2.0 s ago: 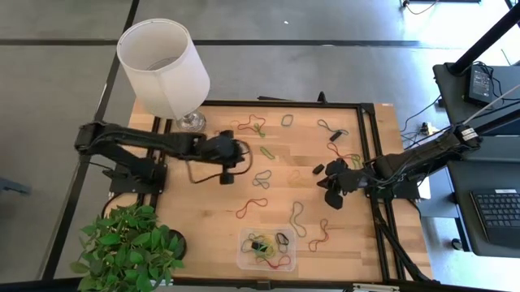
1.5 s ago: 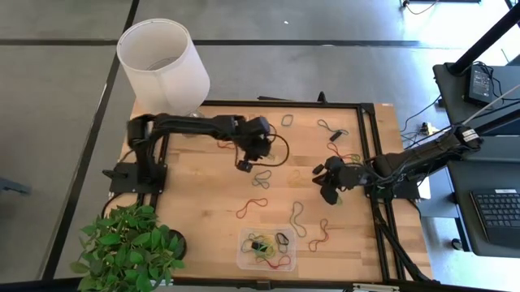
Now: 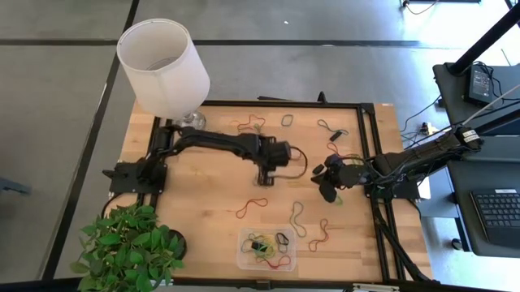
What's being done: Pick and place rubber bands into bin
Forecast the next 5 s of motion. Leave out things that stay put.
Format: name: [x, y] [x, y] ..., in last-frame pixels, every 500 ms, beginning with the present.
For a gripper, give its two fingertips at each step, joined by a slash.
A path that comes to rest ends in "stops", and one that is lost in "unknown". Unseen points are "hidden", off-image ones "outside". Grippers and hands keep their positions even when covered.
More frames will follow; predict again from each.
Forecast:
robot's left gripper: [274, 166]/[274, 166] [270, 214]/[270, 214] [259, 255]/[259, 255] [251, 257]/[251, 257] [254, 256]/[253, 261] [263, 250]/[263, 251] [242, 215]/[242, 215] [221, 187]/[221, 187] [212, 171]/[212, 171] [210, 166]/[210, 166] [210, 165]/[210, 165]
robot's right gripper: [311, 181]/[311, 180] [312, 184]/[312, 184] [312, 185]/[312, 184] [312, 185]/[313, 185] [313, 185]/[313, 185] [313, 185]/[313, 185] [313, 185]/[313, 185] [307, 176]/[307, 175] [298, 177]/[300, 173] [297, 190]/[299, 182] [296, 186]/[297, 178]

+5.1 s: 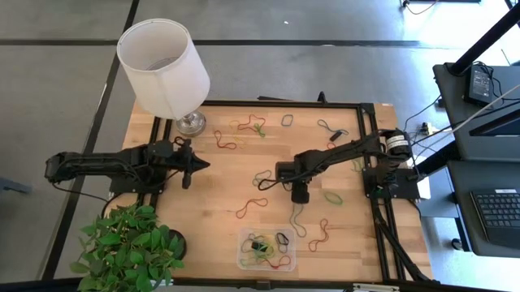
robot's left gripper: [210, 166]/[210, 166] [210, 168]/[210, 168] [210, 172]/[210, 172] [209, 177]/[209, 177] [208, 180]/[208, 180] [208, 179]/[208, 180] [208, 179]/[208, 179] [208, 178]/[208, 178] [216, 170]/[216, 170] [230, 166]/[230, 166] [253, 147]/[253, 148]
robot's right gripper: [297, 188]/[297, 181] [304, 190]/[304, 189] [294, 202]/[294, 202] [263, 246]/[263, 246] [273, 253]/[273, 253] [270, 254]/[275, 249] [275, 252]/[281, 244] [282, 229]/[284, 225] [299, 219]/[299, 219] [313, 210]/[314, 209] [320, 205]/[320, 205]

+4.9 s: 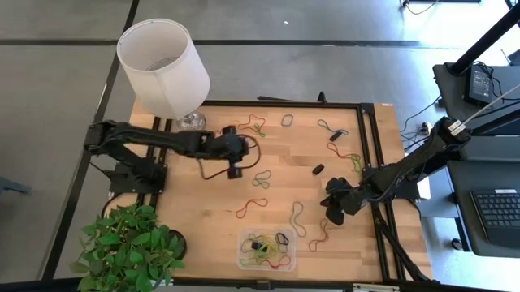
red rubber band: [252, 124] [252, 124] [252, 124] [252, 124] [255, 123] [264, 126] [273, 150] [270, 197] [265, 231] [266, 235] [267, 240]
green rubber band: [259, 131] [259, 131] [259, 131] [259, 131] [259, 131] [259, 131] hidden [262, 146] stops
robot's left gripper: [248, 152]/[248, 152] [246, 131]/[247, 135] [236, 118]/[239, 125] [240, 124]/[242, 131] [245, 133]/[245, 135] [251, 134]/[251, 134] [265, 154]/[265, 154] [266, 209]/[266, 210] [270, 239]/[270, 239] [263, 246]/[263, 246] [265, 240]/[266, 246]
robot's right gripper: [321, 205]/[321, 204] [315, 196]/[316, 196] [313, 186]/[313, 185] [311, 180]/[312, 180] [311, 180]/[311, 180] [311, 186]/[312, 186] [321, 206]/[321, 206] [325, 210]/[325, 210] stops

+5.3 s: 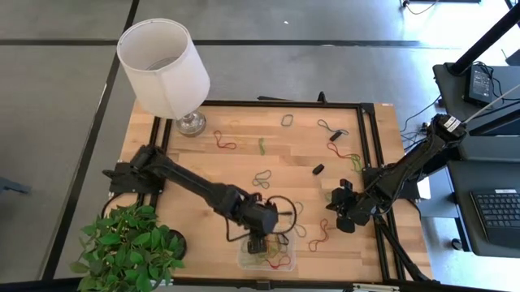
robot's left gripper: [267, 225]/[267, 231] [265, 192]/[265, 192] [245, 173]/[245, 173] [224, 158]/[224, 158] [223, 156]/[223, 156] [224, 159]/[224, 159] [229, 162]/[229, 162] [229, 167]/[229, 167] stops
robot's right gripper: [327, 209]/[327, 209] [326, 210]/[326, 209] [316, 202]/[316, 202] [308, 184]/[308, 184] [272, 169]/[273, 166] [261, 185]/[262, 176] [263, 184]/[264, 179] [268, 184]/[268, 183] [268, 201]/[268, 201] [258, 243]/[258, 243] [262, 246]/[263, 246]

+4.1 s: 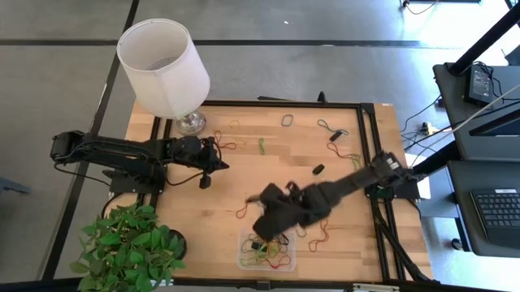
robot's left gripper: [229, 167]/[229, 167] [229, 167]/[229, 167] [229, 168]/[229, 168] [229, 168]/[229, 168] [229, 168]/[229, 168] [229, 168]/[229, 168] [232, 173]/[232, 173] [255, 167]/[255, 167] [256, 161]/[256, 161] [247, 148]/[247, 149] [234, 144]/[236, 150]
robot's right gripper: [264, 210]/[264, 210] [260, 246]/[260, 246] [262, 247]/[263, 246] [261, 250]/[266, 244] [266, 249]/[270, 242] [264, 247]/[265, 246] [275, 236]/[276, 236] [311, 220]/[311, 220] [320, 218]/[320, 218] [323, 213]/[323, 213] [321, 202]/[321, 202]

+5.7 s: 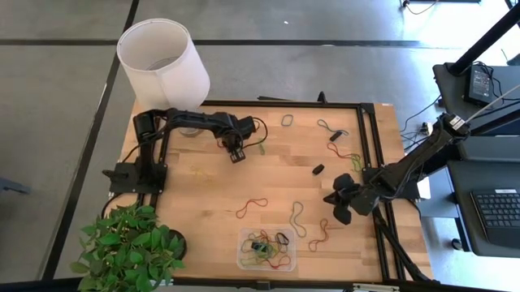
red rubber band: [224, 141] hidden hidden hidden hidden hidden hidden [251, 243] stops
robot's left gripper: [233, 151]/[233, 151] [245, 167]/[245, 167] [261, 196]/[261, 196] [279, 228]/[279, 228] [259, 247]/[259, 247] [256, 246]/[256, 247] [256, 240]/[255, 244] [253, 230]/[253, 241] [245, 196]/[245, 196] [226, 183]/[226, 183] [221, 180]/[221, 180]
robot's right gripper: [324, 201]/[324, 201] [330, 204]/[330, 204] [331, 207]/[331, 207] [332, 208]/[332, 208] [332, 208]/[332, 208] [332, 208]/[332, 208] [332, 208]/[332, 208] [331, 209]/[331, 208] [320, 194]/[320, 194] [335, 170]/[336, 169] [347, 166]/[354, 163]

